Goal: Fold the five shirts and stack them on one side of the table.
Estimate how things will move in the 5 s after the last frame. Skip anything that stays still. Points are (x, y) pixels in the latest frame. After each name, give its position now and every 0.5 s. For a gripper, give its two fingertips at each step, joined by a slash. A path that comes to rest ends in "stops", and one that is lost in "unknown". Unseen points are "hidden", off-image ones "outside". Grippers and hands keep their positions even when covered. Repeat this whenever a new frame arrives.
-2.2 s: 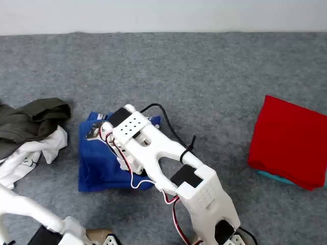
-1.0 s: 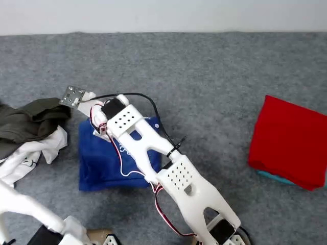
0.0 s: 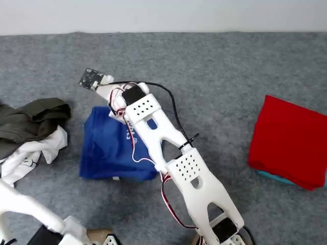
right gripper: (119, 122)/(128, 110) (118, 120)/(128, 107) (109, 129)/(119, 116) (92, 152)/(100, 139) (90, 161)/(98, 148) (87, 163)/(95, 151) (94, 160)/(102, 147) (111, 153)/(119, 140) (126, 147)/(135, 135) (130, 145)/(141, 134) (135, 143)/(147, 133)

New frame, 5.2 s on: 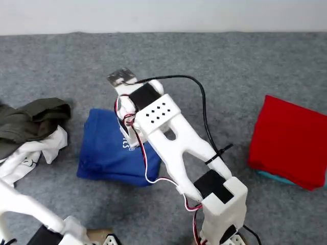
blue printed shirt: (122, 147) (122, 147) (126, 148) (150, 152) (172, 152) (182, 139) (186, 134) stops
right gripper: (136, 142)/(150, 133) (136, 145)/(145, 140) (141, 146)/(147, 144) (167, 142)/(171, 139) (188, 136)/(192, 131) (193, 120)/(198, 113) (195, 110)/(205, 103) (196, 113)/(211, 113) (194, 128)/(210, 131) (198, 141)/(213, 146) (208, 134)/(212, 136)

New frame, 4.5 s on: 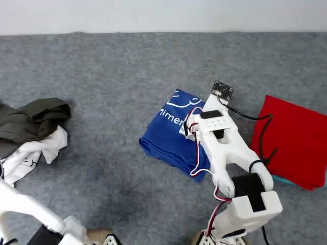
blue printed shirt: (186, 134) (186, 132) (198, 125) (242, 118) (274, 120) (286, 129) (290, 135) (289, 138) (288, 140) stops
right gripper: (198, 141)/(213, 146) (208, 134)/(212, 136) (219, 124)/(223, 125) (255, 117)/(259, 117) (291, 120)/(295, 120) (313, 131)/(317, 132) (319, 141)/(325, 142) (315, 146)/(324, 147) (310, 151)/(323, 153) (307, 156)/(321, 157) (305, 162)/(319, 161)

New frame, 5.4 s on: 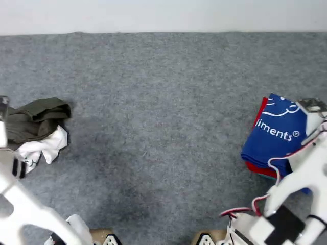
dark olive printed shirt: (27, 124) (27, 124) (27, 124) (27, 121) (56, 106) (91, 88) (113, 86) (115, 107) (115, 120) stops
left gripper: (4, 159)/(15, 160) (1, 148)/(9, 149) (3, 125)/(19, 126) (11, 116)/(17, 116) (49, 88)/(53, 89) (96, 55)/(100, 57) (112, 52)/(116, 55) (82, 95)/(87, 98) (60, 109)/(75, 116) (70, 116)/(85, 123) (91, 153)/(104, 161)
right gripper: (304, 166)/(317, 163) (285, 165)/(297, 163) (277, 163)/(289, 162) (276, 163)/(288, 161) (276, 163)/(288, 161) (276, 163)/(288, 161) (276, 163)/(288, 161) (276, 163)/(288, 161) (269, 161)/(281, 160) (255, 159)/(266, 157) (255, 159)/(266, 157)

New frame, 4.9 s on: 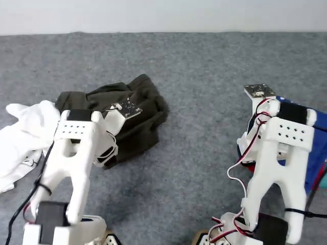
dark olive printed shirt: (115, 120) (115, 120) (115, 116) (108, 108) (88, 105) (82, 128) (83, 139) stops
left gripper: (90, 153)/(104, 162) (95, 154)/(103, 159) (97, 140)/(101, 142) (86, 100)/(90, 102) (64, 56)/(70, 58) (36, 88)/(41, 90) (33, 118)/(38, 119) (34, 125)/(38, 126) stops
right gripper: (255, 159)/(266, 157) (255, 159)/(266, 157) (255, 159)/(266, 157) (254, 159)/(266, 157) (253, 159)/(264, 157) (203, 162)/(213, 153) (153, 171)/(162, 160) (123, 178)/(131, 165) (123, 175)/(130, 164) (127, 165)/(130, 162) (127, 162)/(130, 158)

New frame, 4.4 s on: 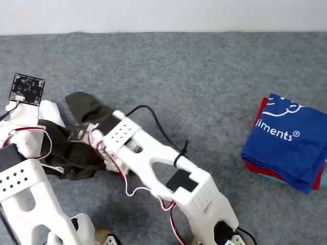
dark olive printed shirt: (83, 140) (83, 140) (83, 139) (82, 138) (93, 115) (128, 101) (143, 103) (145, 121) (150, 145) (154, 149) (159, 143)
left gripper: (34, 125)/(38, 126) (34, 124)/(38, 125) (33, 122)/(37, 124) (32, 121)/(36, 123) (25, 74)/(30, 75) (16, 40)/(21, 42) (4, 26)/(8, 30) (0, 68)/(3, 73) (4, 81)/(9, 84) (38, 67)/(43, 69) (89, 66)/(93, 68)
right gripper: (127, 166)/(130, 162) (127, 163)/(130, 159) (126, 159)/(129, 156) (126, 156)/(129, 153) (170, 95)/(174, 92) (252, 49)/(258, 45) (309, 49)/(315, 45) (322, 82)/(326, 78) (318, 91)/(323, 87) (292, 81)/(297, 77) (254, 70)/(259, 68)

